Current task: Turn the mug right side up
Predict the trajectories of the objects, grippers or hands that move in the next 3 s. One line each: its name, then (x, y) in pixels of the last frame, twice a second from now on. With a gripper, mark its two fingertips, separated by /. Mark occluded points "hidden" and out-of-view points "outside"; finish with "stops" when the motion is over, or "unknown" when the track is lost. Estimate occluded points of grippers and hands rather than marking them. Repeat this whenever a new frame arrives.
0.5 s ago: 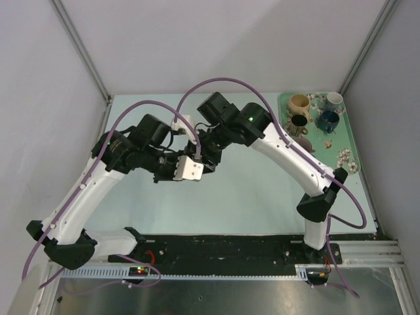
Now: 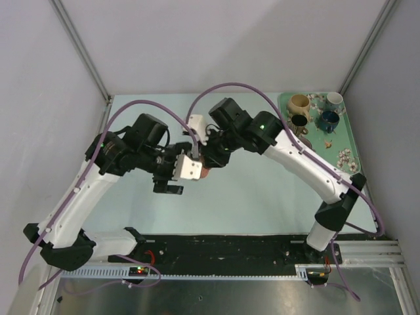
salmon-pink mug with white interior: (203, 168) (286, 142) hidden hidden (343, 138) stops
robot's left gripper: (186, 162)/(180, 189) (176, 137)/(182, 168) (176, 140)/(185, 168) (171, 137)/(182, 164) (170, 133)/(182, 158) (168, 139)/(181, 163) (137, 163)/(159, 168)
robot's right gripper: (206, 166)/(207, 164) (260, 152)/(262, 151) (348, 139)/(350, 140) (341, 148)/(343, 149) (340, 145)/(342, 146) (329, 150)/(346, 156) (321, 139)/(343, 144)

